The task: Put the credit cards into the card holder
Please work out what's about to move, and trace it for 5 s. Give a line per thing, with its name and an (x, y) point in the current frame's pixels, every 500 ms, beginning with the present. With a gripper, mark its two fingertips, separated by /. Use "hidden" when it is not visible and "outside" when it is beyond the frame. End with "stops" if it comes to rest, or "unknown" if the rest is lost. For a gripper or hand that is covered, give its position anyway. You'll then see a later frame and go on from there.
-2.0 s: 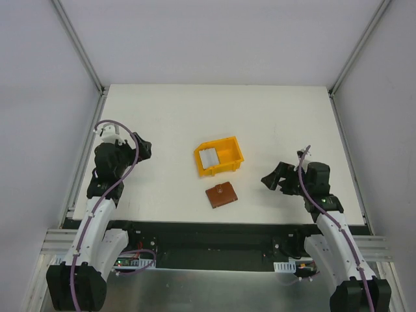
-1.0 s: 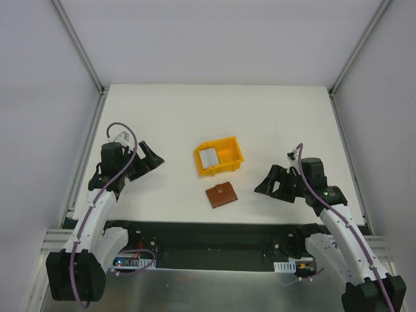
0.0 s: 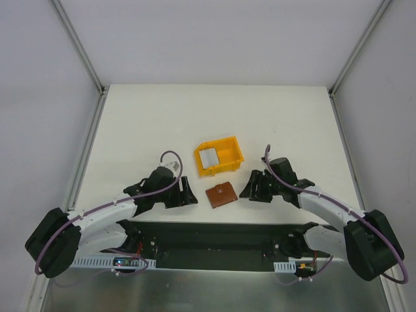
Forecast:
brown leather card holder: (221, 195) (219, 196) (216, 196) (215, 197) (212, 197) (210, 197) (210, 199) (209, 200) (210, 201) stops
robot's left gripper: (186, 203)/(197, 201) (200, 203)/(208, 201) (201, 202)/(211, 200) (192, 204)/(204, 202) (199, 206)/(208, 203) (203, 201)/(212, 198) (196, 201)/(207, 199) (203, 200)/(211, 200) (205, 201)/(209, 201) stops
robot's right gripper: (240, 196)/(249, 198) (229, 194)/(234, 195) (221, 211)/(223, 211) (228, 191)/(235, 190) (223, 195)/(229, 194) (214, 215)/(217, 214) (222, 196)/(229, 196) (212, 191)/(217, 192) (217, 195)/(218, 195) (216, 197)/(220, 198) (221, 195)/(231, 193)

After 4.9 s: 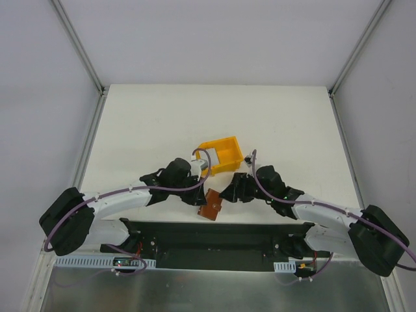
brown leather card holder: (211, 204) (216, 202) (215, 201) (213, 201) (213, 202) (213, 200) (213, 198) (213, 197) (212, 195) (211, 194) (209, 200)
robot's left gripper: (207, 202)/(208, 203) (213, 200)/(213, 200) (210, 199)/(211, 200) (204, 182)/(208, 185) (208, 188)/(210, 191) (203, 186)/(207, 191) (201, 185)/(207, 189) (197, 181)/(205, 186) (203, 187)/(207, 191) (208, 190)/(208, 191) (208, 195)/(208, 195)

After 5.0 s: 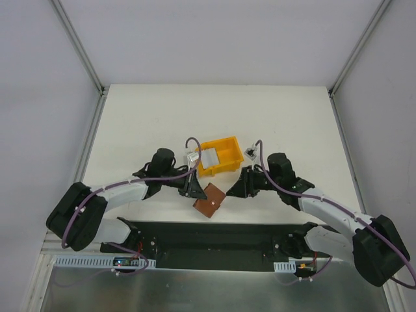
brown leather card holder: (209, 200) (209, 210) (209, 210) (209, 210) (209, 210) (209, 211) (206, 209) (202, 202) (199, 198) stops
robot's left gripper: (208, 197)/(208, 197) (209, 206)/(209, 206) (209, 205)/(209, 205) (209, 205)/(209, 205) (209, 205)/(209, 205) (208, 205)/(208, 205) (205, 204)/(205, 204) (200, 199)/(200, 199) (196, 195)/(196, 195) stops
robot's right gripper: (227, 193)/(230, 191) (221, 207)/(225, 205) (215, 209)/(219, 207) (211, 210)/(214, 208) (213, 210)/(214, 210) (214, 213)/(215, 212) (211, 218)/(211, 218) (215, 216)/(217, 214) (212, 208)/(220, 206) (201, 201)/(212, 200) (202, 197)/(209, 197)

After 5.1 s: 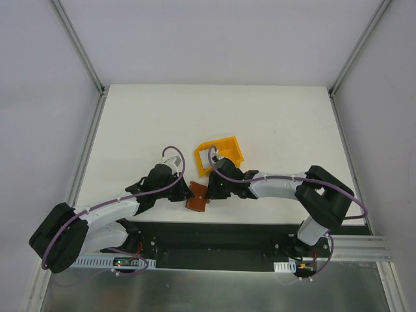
robot's left gripper: (194, 194)/(194, 194) (193, 195)/(193, 195) (193, 195)/(193, 195) (193, 194)/(193, 194) (185, 195)/(196, 194) (192, 186)/(203, 186) (195, 188)/(204, 189) (197, 188)/(202, 189) (198, 185)/(201, 186) (201, 186)/(201, 186) (202, 186)/(202, 186)
robot's right gripper: (206, 197)/(208, 197) (209, 200)/(213, 200) (211, 200)/(213, 200) (212, 201)/(212, 201) (216, 196)/(216, 196) (212, 193)/(212, 193) stops

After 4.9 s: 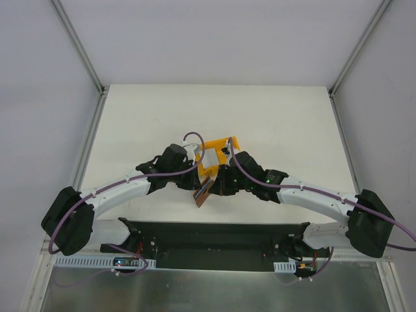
brown leather card holder: (203, 191) (202, 192) (205, 198) (208, 198) (207, 198) (206, 199) stops
robot's left gripper: (202, 186)/(202, 186) (200, 187)/(200, 187) (194, 196)/(194, 196) (198, 194)/(198, 194) (198, 193)/(198, 193) (191, 199)/(191, 199) (187, 204)/(187, 204) (188, 204)/(188, 204) (188, 204)/(188, 204) (189, 201)/(189, 201) (190, 199)/(190, 199)
robot's right gripper: (210, 191)/(210, 191) (214, 192)/(214, 192) (234, 200)/(234, 200) (229, 189)/(235, 189) (216, 195)/(219, 195) (214, 197)/(217, 197) (212, 195)/(216, 195) (206, 197)/(211, 197) (210, 197)/(213, 197) (222, 199)/(226, 199) (217, 193)/(222, 192)

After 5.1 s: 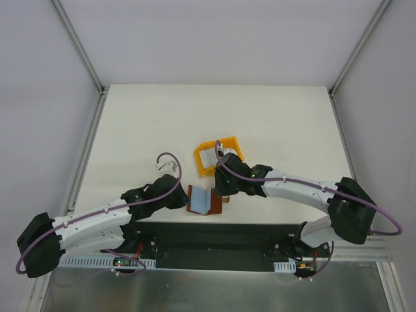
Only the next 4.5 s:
robot's right gripper: (216, 191)/(220, 191) (212, 188)/(216, 188) (206, 197)/(207, 197) (214, 203)/(215, 203) (206, 194)/(209, 194) (205, 170)/(215, 169) (210, 149)/(223, 148) (207, 152)/(220, 152) (205, 154)/(217, 154) (209, 153)/(214, 153)

